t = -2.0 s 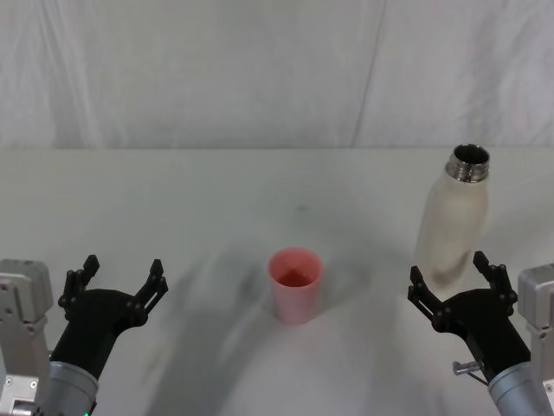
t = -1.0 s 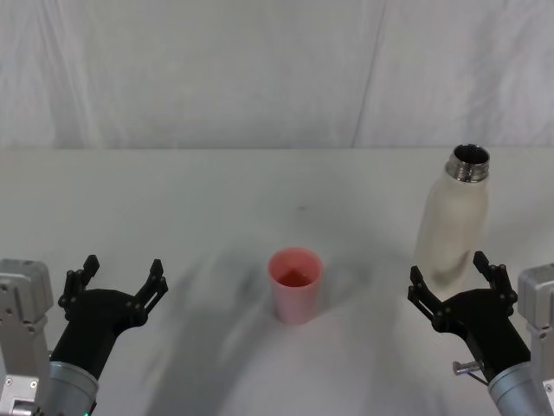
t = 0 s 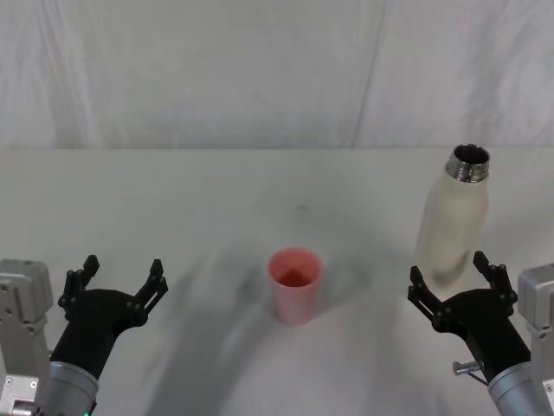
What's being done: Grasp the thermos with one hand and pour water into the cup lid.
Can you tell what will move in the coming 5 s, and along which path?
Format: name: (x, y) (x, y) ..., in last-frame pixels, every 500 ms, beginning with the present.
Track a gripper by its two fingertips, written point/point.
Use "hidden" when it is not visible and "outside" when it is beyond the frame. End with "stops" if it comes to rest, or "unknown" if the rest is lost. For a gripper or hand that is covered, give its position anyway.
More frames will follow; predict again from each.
robot's right gripper: (415, 264)/(474, 253) (416, 265)/(476, 253) (417, 267)/(477, 254) (418, 268)/(477, 257) (423, 273)/(481, 264) (425, 267)/(482, 257) (427, 259)/(482, 249) (425, 257)/(478, 249) (423, 255)/(474, 247) (421, 253)/(471, 245) (419, 250)/(468, 242)

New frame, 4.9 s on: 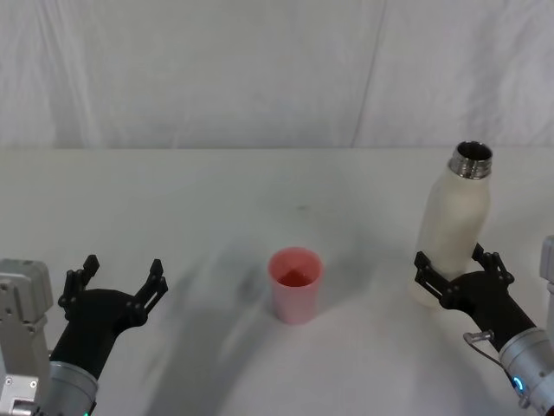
cream thermos with steel neck: (451, 226) (449, 226) (449, 226) (449, 225) (449, 223) (448, 219) (448, 216) (455, 213) (455, 211) (442, 214) (433, 221)
robot's right gripper: (420, 250)/(469, 242) (414, 246)/(463, 238) (414, 246)/(463, 238) (415, 246)/(462, 238) (415, 246)/(462, 238) (415, 246)/(462, 238) (413, 237)/(461, 225) (422, 236)/(472, 218) (428, 234)/(479, 211) (422, 239)/(472, 210) (417, 244)/(463, 209)

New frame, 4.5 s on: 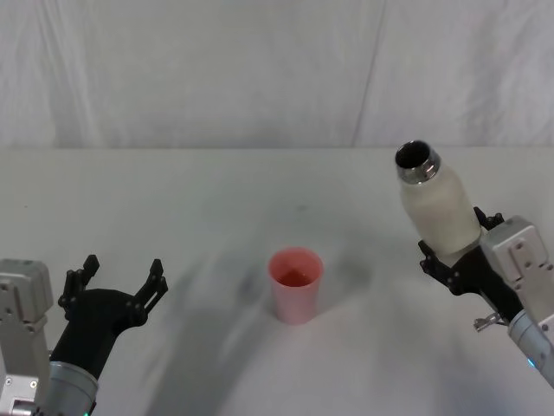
cream thermos with steel neck: (442, 214) (433, 221) (424, 228) (415, 235) (412, 232) (407, 231) (401, 229) (397, 226) stops
robot's right gripper: (422, 239)/(472, 210) (417, 244)/(463, 209) (413, 252)/(454, 213) (414, 256)/(451, 215) (414, 251)/(446, 208) (411, 248)/(439, 203) (407, 243)/(432, 199) (403, 241)/(426, 195) stops

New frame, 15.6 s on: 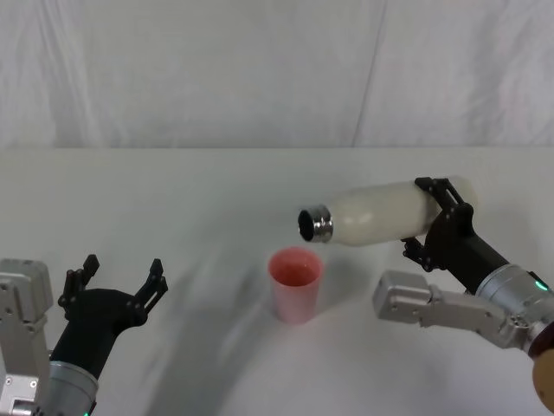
cream thermos with steel neck: (390, 212) (405, 195) (430, 184) (448, 181) (456, 187) (458, 199) (456, 209) (454, 212) (455, 209) (453, 207) (450, 210)
robot's right gripper: (397, 225)/(419, 178) (397, 217)/(435, 173) (408, 208)/(457, 175) (417, 206)/(467, 183) (423, 212)/(471, 196) (421, 226)/(468, 212) (420, 232)/(465, 221) (419, 235)/(464, 223) (422, 230)/(467, 219) (419, 230)/(464, 217) (417, 231)/(461, 220)

